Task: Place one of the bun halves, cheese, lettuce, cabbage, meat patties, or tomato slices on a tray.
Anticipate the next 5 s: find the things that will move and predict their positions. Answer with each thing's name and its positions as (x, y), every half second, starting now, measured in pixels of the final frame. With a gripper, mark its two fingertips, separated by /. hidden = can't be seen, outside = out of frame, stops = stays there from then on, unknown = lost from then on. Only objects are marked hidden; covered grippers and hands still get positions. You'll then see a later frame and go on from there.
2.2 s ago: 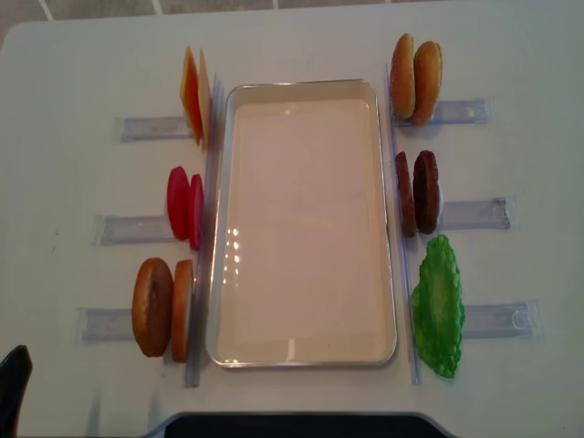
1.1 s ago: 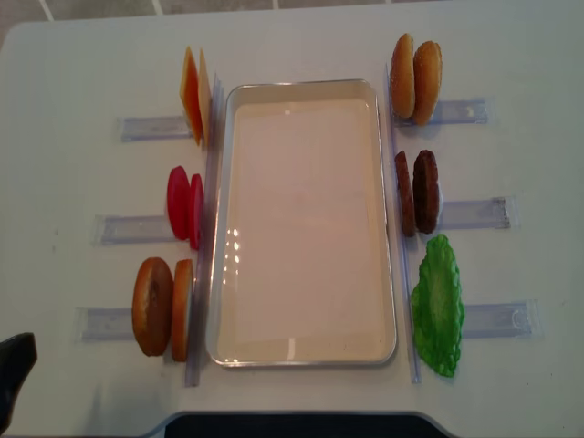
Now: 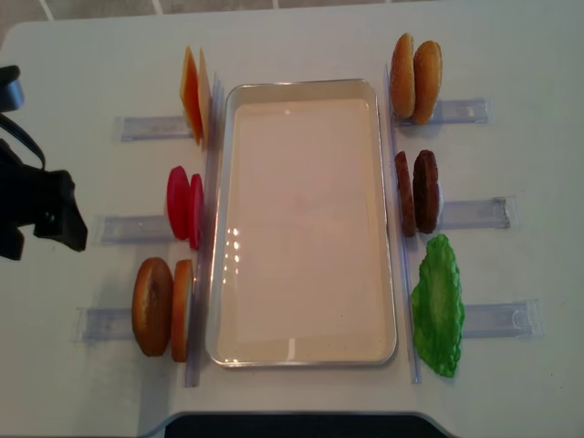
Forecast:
bun half with white cut face: (182, 310) (182, 310) (182, 310) (182, 310) (182, 310) (182, 310) (181, 311) (197, 299) (225, 278) (252, 258) (275, 242)
black robot gripper: (82, 246)/(16, 257) (86, 247)/(21, 258) (130, 261)/(65, 269) (173, 276)/(109, 281) (217, 290)/(152, 293) (220, 296)/(158, 296) (204, 303)/(168, 302) (204, 295)/(186, 294) (224, 275)/(210, 277) (244, 255)/(233, 260) (264, 240)/(256, 246)

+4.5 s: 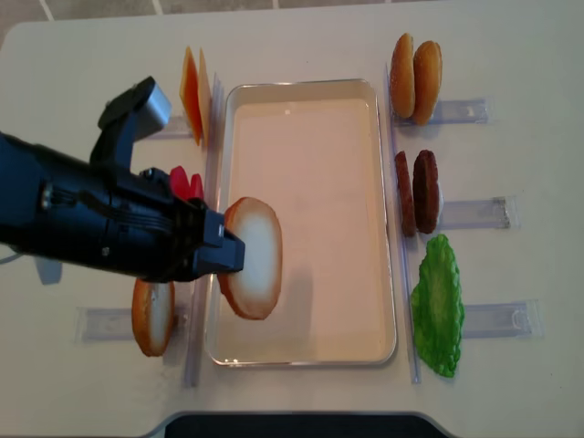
bun half with white cut face: (251, 258) (274, 243) (297, 227) (310, 238) (318, 246) (311, 249) (304, 252) stops
black robot gripper: (243, 255)/(232, 261) (263, 240)/(255, 246) (283, 225)/(277, 232) (297, 234)/(290, 242) (307, 243)/(299, 251) (299, 239)/(285, 253) (292, 236)/(271, 256) (237, 230)/(219, 247) (168, 223)/(156, 233) (99, 217)/(92, 220) (55, 267)/(49, 271)

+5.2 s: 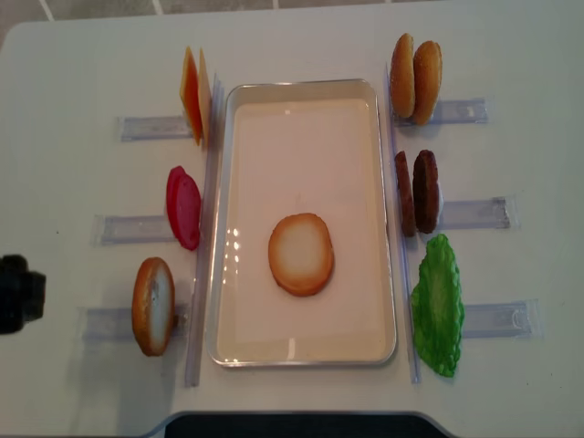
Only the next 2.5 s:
black robot gripper: (44, 294)/(38, 298) (32, 358)/(26, 364) outside outside outside outside

